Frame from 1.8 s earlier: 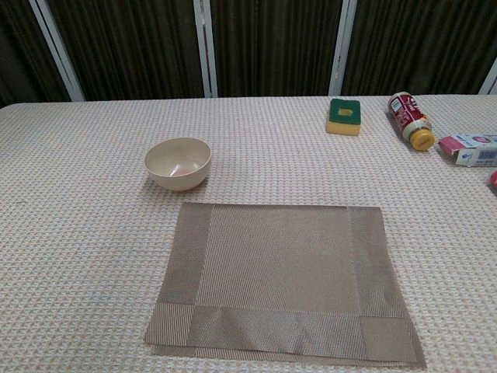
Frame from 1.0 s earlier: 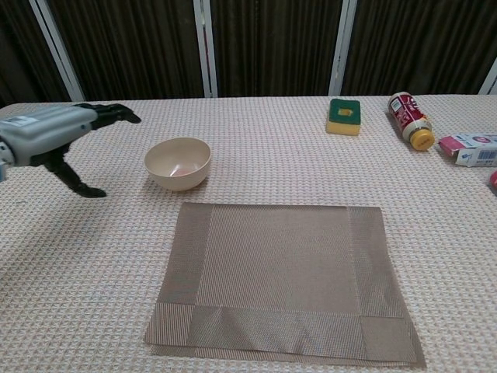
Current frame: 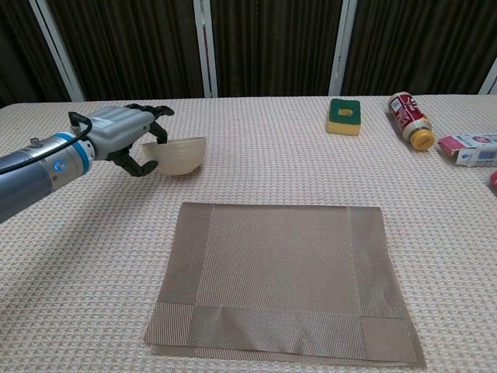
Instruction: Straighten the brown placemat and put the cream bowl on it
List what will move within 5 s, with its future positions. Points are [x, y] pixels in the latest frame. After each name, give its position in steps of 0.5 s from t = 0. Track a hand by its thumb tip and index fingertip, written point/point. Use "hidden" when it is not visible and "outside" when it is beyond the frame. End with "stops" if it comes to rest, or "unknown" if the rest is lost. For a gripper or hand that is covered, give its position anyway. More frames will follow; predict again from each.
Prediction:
cream bowl: [175, 155] [72, 110] [31, 132] [33, 161] stops
left robot hand: [155, 163]/[162, 145] [54, 117]/[57, 99] [10, 139]/[13, 121] [37, 168]/[57, 96] [88, 251]/[120, 198] [120, 315]/[153, 277] [127, 338]/[153, 309] [141, 341]/[164, 317] [153, 334]/[166, 321] [155, 331]/[158, 327] [202, 256]/[205, 251]

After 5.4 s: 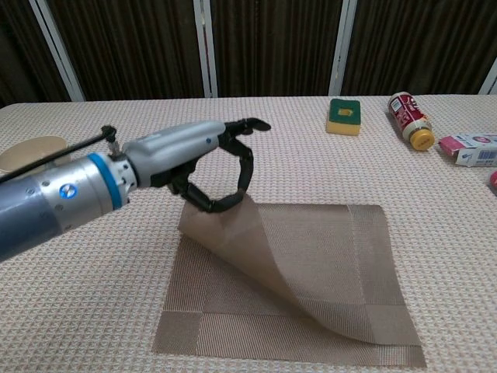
brown placemat: [285, 282] [285, 244] [264, 238] [251, 246] [252, 246] [252, 246] [252, 246] [253, 248] [260, 253] [292, 261] [355, 249]
left robot hand: [240, 197]/[242, 190] [214, 123]/[216, 118] [155, 120]/[155, 95] [69, 130]/[66, 68] outside outside outside outside outside outside outside
right robot hand: outside outside outside outside [471, 269]/[407, 215] [438, 294]/[377, 246] [405, 309]/[350, 267] [386, 299]/[353, 271] [377, 291]/[368, 280] [421, 289]/[408, 277] [475, 217]/[465, 211]

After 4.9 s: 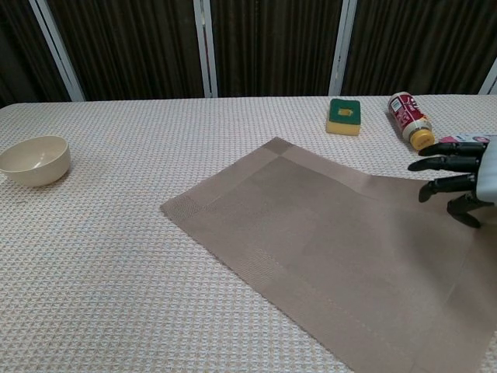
brown placemat: [356, 255] [347, 225] [342, 229] [342, 229] [342, 229] [345, 229] [351, 228] stops
left robot hand: outside outside outside [109, 190]/[148, 140] [155, 207]/[189, 168] [175, 214]/[204, 186] [185, 211]/[216, 179] [190, 207]/[218, 178] [191, 217]/[217, 196] [196, 218]/[217, 199] [199, 209]/[210, 199]
right robot hand: [488, 232]/[478, 225] [426, 157]/[415, 155] [480, 155]/[415, 79] outside outside outside outside outside outside outside outside

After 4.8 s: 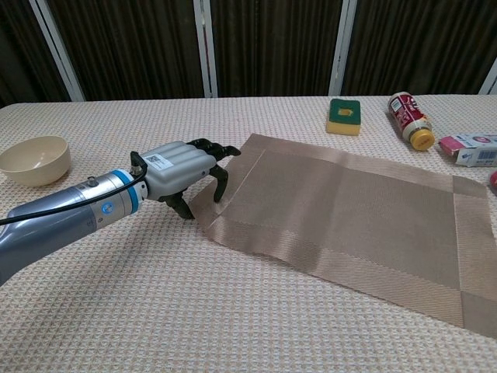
cream bowl: [35, 161] [35, 161] [35, 161] [35, 161] [35, 161] [35, 161] [35, 161] [36, 160] [30, 151] [66, 137] [187, 159]
brown placemat: [357, 228] [346, 231] [324, 240] [287, 253] [268, 260] [263, 262] stops
left robot hand: [199, 217]/[217, 200] [193, 207]/[199, 202] [166, 231]/[176, 223] [122, 268]/[140, 255] [86, 298]/[143, 252] [55, 238]/[112, 153] [15, 181]/[45, 121] [17, 178]/[29, 146] [24, 173]/[24, 159] [61, 163]/[58, 150] [167, 189]/[169, 173]

